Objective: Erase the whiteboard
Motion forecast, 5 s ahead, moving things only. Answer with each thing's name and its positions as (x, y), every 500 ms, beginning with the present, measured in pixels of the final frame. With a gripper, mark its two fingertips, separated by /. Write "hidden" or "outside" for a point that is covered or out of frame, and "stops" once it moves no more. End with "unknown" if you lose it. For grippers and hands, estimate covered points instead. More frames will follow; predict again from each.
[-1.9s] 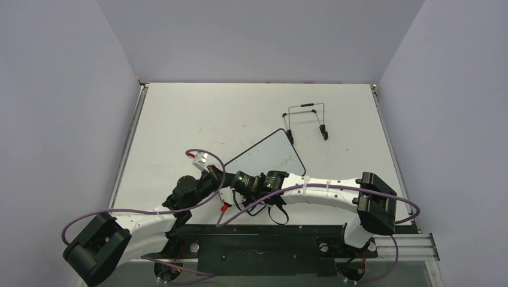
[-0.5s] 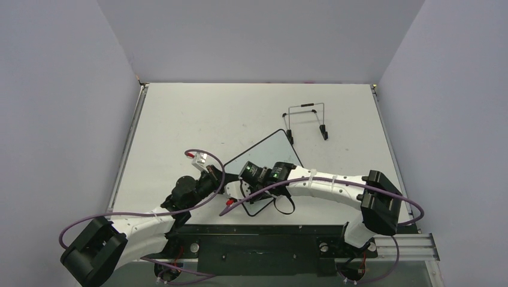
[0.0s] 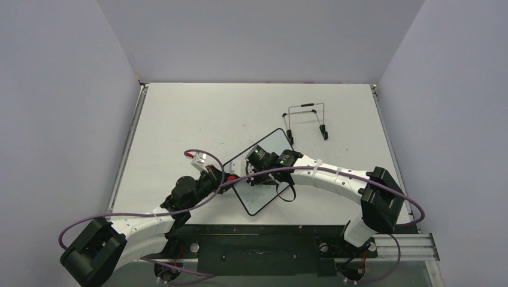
robot's right gripper: (266, 178)/(266, 176) (265, 177)/(266, 175) (265, 192)/(264, 189) (268, 186)/(268, 184) (270, 179)/(271, 177) (269, 183)/(269, 181) (268, 187)/(268, 185) (270, 181)/(270, 178) stops

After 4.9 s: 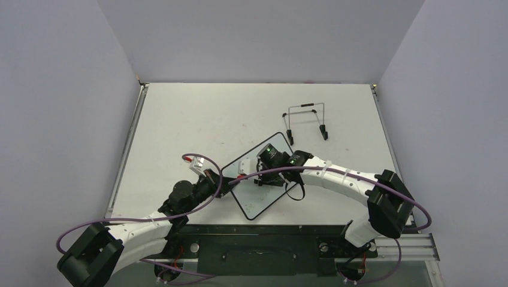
small black eraser: (272, 182) (278, 169) (272, 182) (268, 189) (261, 193) (277, 182) (278, 186) (282, 177) (282, 182) stops
robot's right gripper: (271, 181)/(271, 179) (276, 168)/(277, 166) (268, 186)/(268, 184) (267, 184)/(267, 182) (261, 189)/(261, 187) (277, 185)/(277, 182) (275, 186)/(276, 184) (281, 180)/(281, 178) (281, 179)/(282, 176) (283, 184)/(283, 181) (285, 171)/(286, 169)

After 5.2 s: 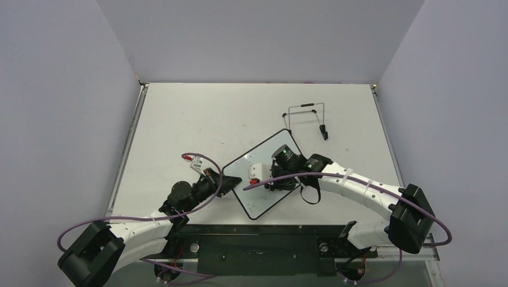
small black eraser: (280, 186) (279, 185) (279, 184) (279, 182) (282, 178) (286, 177) (288, 182) (294, 174) (293, 177) (286, 182) (287, 177)
robot's right gripper: (279, 185)/(279, 183) (283, 173)/(283, 171) (279, 179)/(280, 176) (275, 187)/(275, 185) (281, 178)/(282, 176) (293, 164)/(294, 162) (284, 182)/(284, 180) (287, 180)/(287, 177) (291, 173)/(292, 171) (288, 171)/(289, 169) (283, 180)/(283, 178)

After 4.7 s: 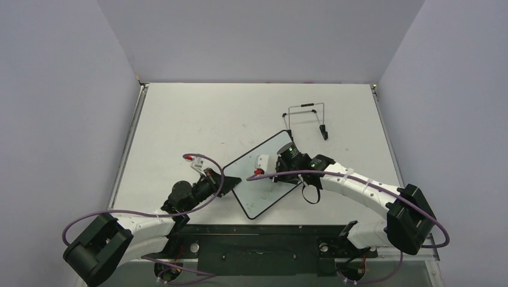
small black eraser: (287, 179) (288, 175) (286, 177) (293, 170) (286, 180) (286, 178) (289, 172) (288, 175) (287, 178) (299, 170) (296, 171)
robot's right gripper: (285, 176)/(285, 174) (288, 175)/(289, 172) (286, 175)/(286, 173) (289, 172)/(289, 170) (278, 181)/(278, 179) (285, 179)/(286, 177) (293, 171)/(294, 169) (289, 175)/(290, 173) (290, 175)/(290, 173) (298, 166)/(299, 164) (291, 173)/(291, 170)

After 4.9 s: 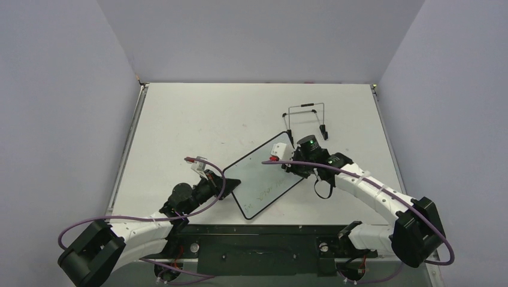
small black eraser: (297, 170) (290, 174) (291, 173) (292, 172) (290, 174) (287, 179) (289, 175) (291, 173) (295, 169) (290, 175) (294, 169)
robot's right gripper: (293, 170)/(294, 167) (291, 172)/(291, 170) (285, 184)/(285, 181) (290, 176)/(290, 174) (295, 170)/(296, 167) (289, 177)/(290, 174) (287, 178)/(288, 176) (294, 172)/(295, 170) (292, 174)/(293, 172) (289, 179)/(289, 177) (298, 165)/(299, 163)

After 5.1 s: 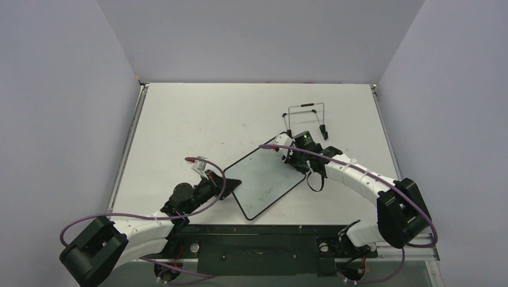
small black eraser: (296, 165) (302, 164) (298, 167) (294, 173) (299, 166) (298, 164) (295, 168) (298, 165) (295, 169) (293, 172) (286, 182)
robot's right gripper: (297, 166)/(299, 164) (300, 166)/(301, 164) (303, 169)/(304, 167) (296, 178)/(297, 176) (297, 171)/(298, 169) (301, 166)/(302, 164) (300, 167)/(301, 165) (300, 161)/(301, 160) (287, 183)/(288, 181) (290, 175)/(291, 173) (290, 176)/(291, 174)

